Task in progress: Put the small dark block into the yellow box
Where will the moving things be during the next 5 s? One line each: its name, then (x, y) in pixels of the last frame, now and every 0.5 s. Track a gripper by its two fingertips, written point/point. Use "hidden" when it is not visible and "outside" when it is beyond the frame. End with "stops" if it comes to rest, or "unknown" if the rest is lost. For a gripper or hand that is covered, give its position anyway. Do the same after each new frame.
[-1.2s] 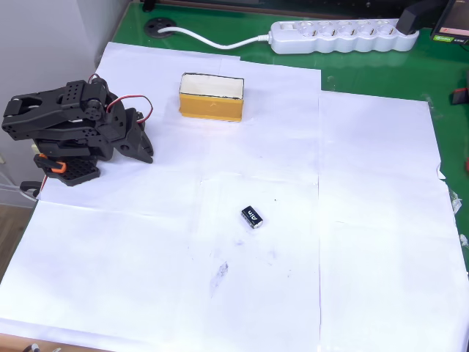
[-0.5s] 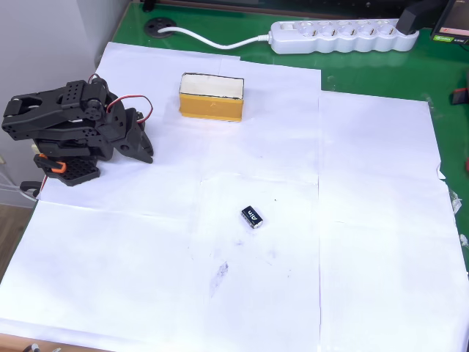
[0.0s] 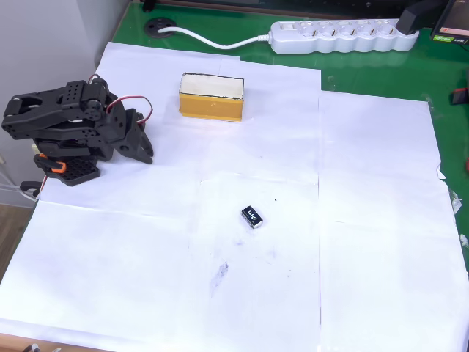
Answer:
small dark block: (252, 217) (252, 217) (252, 217) (252, 217) (252, 217) (252, 217) (252, 217) (253, 217) (253, 216) (243, 166) (232, 104)
black robot gripper: (152, 163)/(153, 156) (155, 159)/(157, 151) (180, 152)/(185, 142) (219, 158)/(239, 136) (236, 189)/(265, 161) (242, 218)/(271, 188) (244, 226)/(268, 204) (247, 225)/(266, 208) (248, 224)/(260, 213) (239, 174)/(247, 163) (227, 112)/(233, 101)

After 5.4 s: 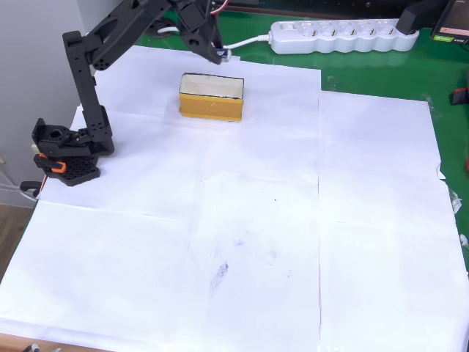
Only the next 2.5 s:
small dark block: (222, 54) (215, 67) (208, 82) hidden hidden hidden
black robot gripper: (218, 63)/(222, 51) (215, 75)/(215, 63) (209, 89)/(210, 77) (210, 95)/(214, 76) (224, 73)/(221, 51) (167, 131)/(170, 119)

